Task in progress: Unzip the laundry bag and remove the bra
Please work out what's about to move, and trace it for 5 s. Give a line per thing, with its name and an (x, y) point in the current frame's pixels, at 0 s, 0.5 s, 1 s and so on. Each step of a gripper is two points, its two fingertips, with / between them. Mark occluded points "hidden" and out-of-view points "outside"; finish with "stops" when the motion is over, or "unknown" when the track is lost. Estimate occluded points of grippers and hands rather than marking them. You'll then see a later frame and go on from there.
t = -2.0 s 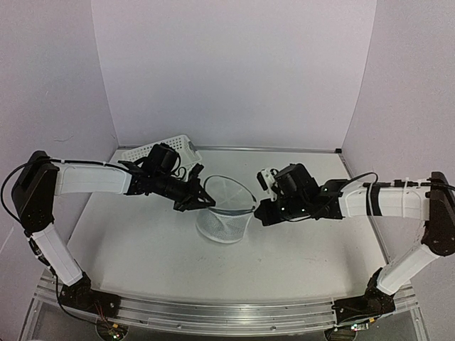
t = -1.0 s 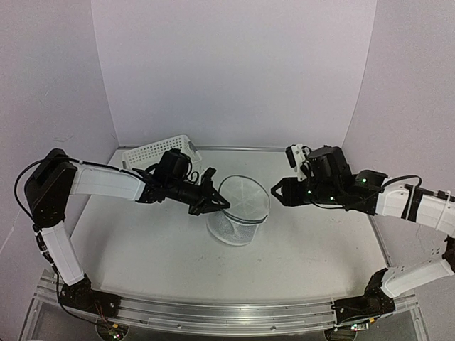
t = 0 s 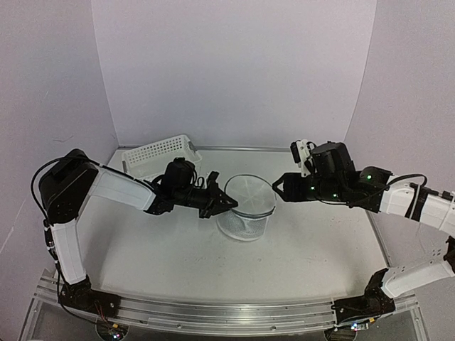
white mesh laundry bag: (247, 207) (247, 208) (246, 209) (246, 210) (246, 210) (246, 211) (248, 212) (251, 214) (252, 215) (248, 213) (241, 216)
robot's left gripper: (236, 206)/(237, 204) (225, 216)/(232, 206) (219, 206)/(226, 195) (201, 196)/(212, 189) (187, 189)/(200, 184) (186, 189)/(200, 184) (186, 188)/(199, 183) (190, 192)/(203, 188) (198, 193)/(211, 188) (204, 194)/(216, 189) (217, 186)/(229, 179)
robot's right gripper: (274, 186)/(287, 186) (265, 187)/(280, 186) (241, 192)/(258, 191) (229, 196)/(245, 193) (226, 204)/(239, 200) (232, 207)/(236, 206) (237, 204)/(237, 204) (247, 198)/(248, 198) (252, 199)/(253, 199) (248, 193)/(249, 193) (240, 201)/(241, 201)

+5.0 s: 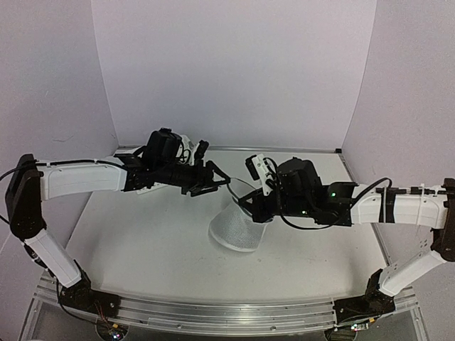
white mesh laundry bag: (240, 217) (233, 222) (232, 220) (230, 217) (229, 216) (229, 216) (230, 218) (232, 218) (235, 218) (247, 219) (252, 222)
navy lace bra: hidden hidden hidden (230, 227) (228, 227) (227, 226) (227, 226) (229, 225) (234, 223) (245, 220) (247, 222)
robot's left gripper: (218, 187)/(229, 180) (225, 192)/(232, 187) (229, 188)/(229, 188) (216, 174)/(217, 174) (211, 175)/(211, 175) (211, 172)/(211, 171) (211, 172)/(211, 171) (203, 173)/(216, 159) (193, 169)/(206, 155) (204, 192)/(219, 182) (212, 196)/(227, 189)
robot's right gripper: (240, 201)/(241, 201) (234, 208)/(235, 207) (230, 213)/(237, 208) (228, 205)/(243, 195) (211, 205)/(229, 191) (206, 203)/(221, 191) (216, 195)/(217, 193) (219, 194)/(220, 193) (241, 183)/(242, 182) (279, 183)/(280, 183) (295, 196)/(295, 196)

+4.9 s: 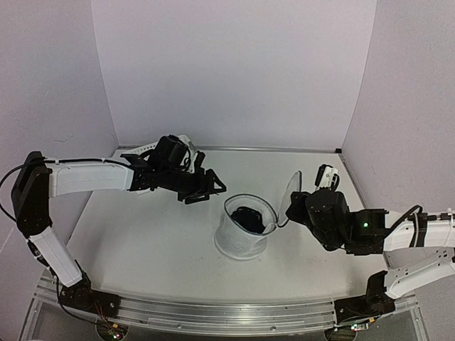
white mesh laundry bag: (252, 222) (255, 225) (254, 227) (257, 229) (260, 232) stops
robot's left gripper: (209, 197)/(225, 189) (219, 201)/(235, 196) (210, 196)/(228, 192) (189, 170)/(208, 165) (157, 163)/(176, 156) (126, 159)/(144, 151) (124, 143)/(143, 140) (133, 143)/(149, 145) (135, 146)/(149, 150) (133, 146)/(147, 152) (133, 148)/(149, 154)
robot's right gripper: (293, 194)/(294, 195) (301, 206)/(308, 212) (307, 217)/(319, 227) (298, 248)/(315, 254) (299, 249)/(318, 251) (299, 214)/(320, 216) (275, 219)/(301, 214) (270, 217)/(296, 211) (263, 219)/(290, 213) (261, 219)/(288, 213) (259, 218)/(287, 213)

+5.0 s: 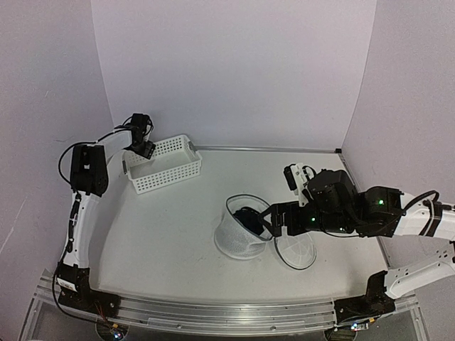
white plastic basket: (162, 164) (166, 162) (170, 158) (174, 158) (179, 171) (179, 185) (181, 197) (178, 201) stops
navy lace bra: (247, 222) (247, 222) (247, 222) (247, 222) (247, 222) (247, 222) (247, 222) (247, 224) (242, 229) (238, 235) (241, 235)
robot's left gripper: (133, 148)/(149, 154) (136, 148)/(146, 152) (138, 152)/(143, 154) (147, 159)/(148, 159) (152, 173)/(153, 173) (147, 190)/(148, 191) (149, 207)/(150, 207) (137, 209)/(151, 208) (159, 185)/(174, 181) (206, 201)/(221, 198) (218, 212)/(232, 210)
robot's right gripper: (259, 218)/(287, 213) (260, 216)/(288, 212) (260, 215)/(288, 211) (261, 216)/(288, 213) (260, 219)/(287, 214) (256, 215)/(279, 211) (247, 215)/(264, 213) (237, 222)/(251, 221) (224, 231)/(240, 229) (219, 240)/(236, 236) (226, 241)/(243, 237)

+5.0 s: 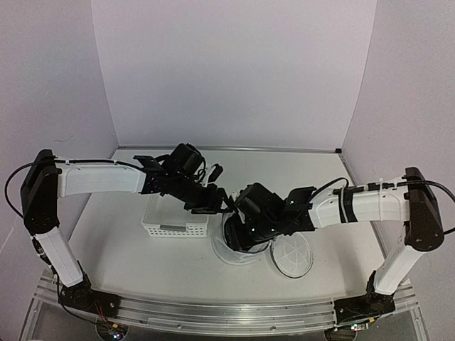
white mesh laundry bag: (258, 240) (258, 239) (259, 239) (258, 241) (258, 241) (258, 238) (258, 235) (263, 239) (265, 241) (267, 241) (269, 241)
navy lace bra: (241, 235) (242, 234) (242, 234) (242, 236) (242, 235) (244, 230) (245, 223) (253, 211) (264, 195) (267, 164) (257, 139)
robot's left gripper: (218, 212)/(232, 210) (227, 215)/(230, 215) (229, 216)/(229, 216) (227, 225)/(227, 225) (226, 224)/(227, 224) (226, 224)/(227, 224) (226, 224)/(227, 224) (227, 224)/(227, 224) (227, 223)/(228, 223) (229, 224)/(229, 224) (224, 220)/(236, 221)
robot's right gripper: (226, 241)/(243, 237) (227, 237)/(245, 233) (227, 231)/(248, 228) (225, 231)/(247, 229) (232, 232)/(240, 231) (240, 227)/(241, 227) (245, 207)/(246, 207) (265, 186)/(266, 186) (279, 165)/(280, 165) (284, 125)/(285, 126) (269, 101)/(270, 101)

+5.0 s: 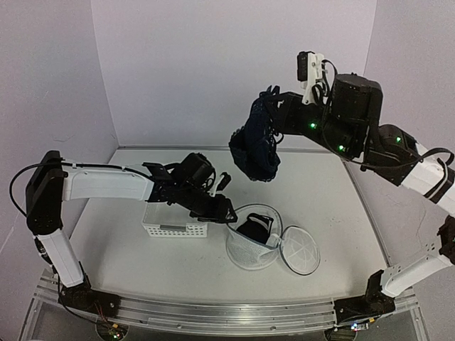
navy lace bra: (256, 138) (234, 129) (205, 138) (182, 174) (179, 191) (174, 201) stops
robot's left gripper: (224, 219)/(236, 220) (193, 180)/(207, 179) (146, 169)/(159, 165) (129, 167)/(146, 161) (125, 168)/(142, 163) (125, 172)/(142, 167) (136, 179)/(155, 176) (160, 183)/(180, 182) (205, 196)/(223, 197) (224, 213)/(241, 214) (227, 218)/(238, 219)
robot's right gripper: (267, 100)/(268, 100) (246, 88)/(247, 88) (208, 103)/(209, 103) (180, 146)/(181, 146) (178, 166)/(179, 165) (173, 183)/(182, 182) (174, 172)/(190, 170) (207, 153)/(228, 153) (248, 191)/(269, 189) (259, 213)/(281, 212) (256, 223)/(277, 221)

